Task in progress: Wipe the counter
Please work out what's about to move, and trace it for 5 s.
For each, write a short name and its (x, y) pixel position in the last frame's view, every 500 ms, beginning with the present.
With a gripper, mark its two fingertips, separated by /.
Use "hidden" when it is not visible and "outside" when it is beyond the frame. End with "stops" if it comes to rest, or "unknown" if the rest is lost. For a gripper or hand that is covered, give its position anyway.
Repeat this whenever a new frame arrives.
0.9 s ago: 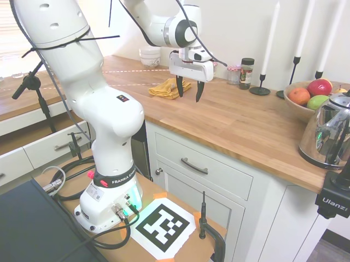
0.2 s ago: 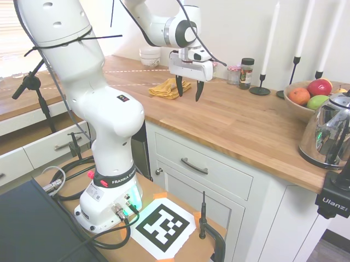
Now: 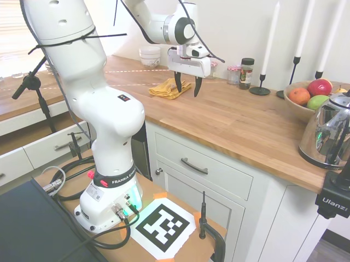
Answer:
yellow cloth: (170, 89) (170, 89) (170, 89) (170, 89) (170, 89) (170, 89) (170, 89) (170, 89) (175, 90) (188, 94) (212, 99)
gripper: (195, 93)/(181, 89) (185, 84)/(172, 81) (179, 77)/(167, 75) (177, 76)/(165, 74) (179, 84)/(168, 82) (179, 84)/(168, 83) (177, 84)/(169, 83) (175, 84)/(172, 83) (174, 83)/(174, 83) (193, 87)/(192, 87) (217, 89)/(216, 89)

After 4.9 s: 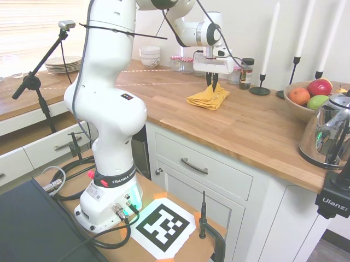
yellow cloth: (208, 98) (226, 103) (249, 114) (251, 115) (245, 112) (219, 104) (191, 97) (172, 92) (168, 90) stops
gripper: (212, 88)/(212, 88) (235, 96)/(234, 96) (253, 104)/(252, 104) (255, 106)/(255, 106) (248, 103)/(247, 103) (225, 97)/(224, 97) (193, 91)/(193, 91) (174, 86)/(173, 86) (172, 85)/(171, 84) (172, 85)/(170, 84) (176, 85)/(169, 84)

